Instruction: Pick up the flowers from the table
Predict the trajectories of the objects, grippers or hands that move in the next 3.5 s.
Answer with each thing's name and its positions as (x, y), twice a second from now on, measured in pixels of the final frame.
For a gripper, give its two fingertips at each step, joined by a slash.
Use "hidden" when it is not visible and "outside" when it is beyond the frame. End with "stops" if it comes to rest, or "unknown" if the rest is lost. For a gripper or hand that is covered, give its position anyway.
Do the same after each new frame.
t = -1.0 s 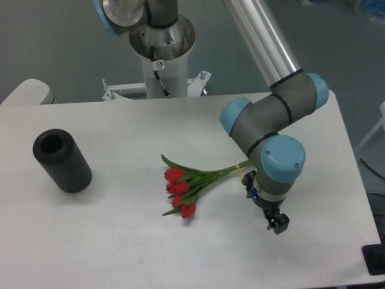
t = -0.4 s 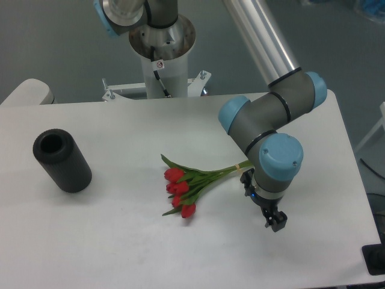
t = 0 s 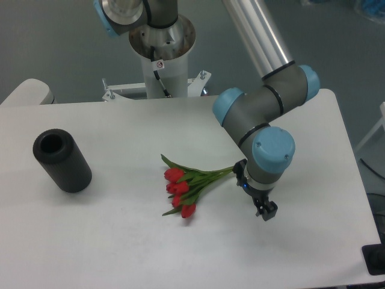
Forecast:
red tulip bouquet: (203, 182) (203, 182) (203, 182) (207, 187) (215, 198) (227, 214) (236, 228) (238, 231)
gripper: (259, 214)/(241, 185) (242, 192)/(226, 165) (231, 184)/(216, 158) (224, 173)/(224, 173) (236, 182)/(236, 182) (248, 194)/(248, 194) (260, 212)/(260, 212) (259, 214)/(259, 214)

